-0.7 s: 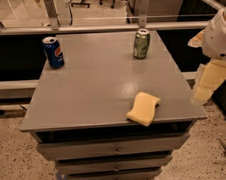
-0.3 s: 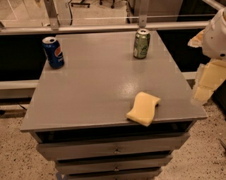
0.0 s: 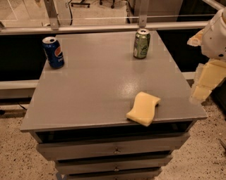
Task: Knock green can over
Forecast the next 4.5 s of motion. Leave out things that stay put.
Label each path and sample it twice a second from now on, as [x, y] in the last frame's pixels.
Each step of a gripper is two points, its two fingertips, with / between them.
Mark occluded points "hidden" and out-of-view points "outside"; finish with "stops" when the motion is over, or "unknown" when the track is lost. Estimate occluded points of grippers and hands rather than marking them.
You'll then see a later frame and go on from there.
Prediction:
green can: [142, 44] [142, 44] [142, 44] [142, 44] [142, 44] [142, 44] [138, 44] [133, 47] [125, 54] [120, 60]
robot gripper: [194, 102]/[188, 43] [185, 86]/[186, 32] [173, 71]/[183, 27] [161, 62]/[176, 27] [151, 63]/[165, 33] [141, 64]/[154, 38] [133, 65]/[143, 38] [131, 62]/[137, 34] [131, 61]/[135, 31] [136, 59]/[138, 26]

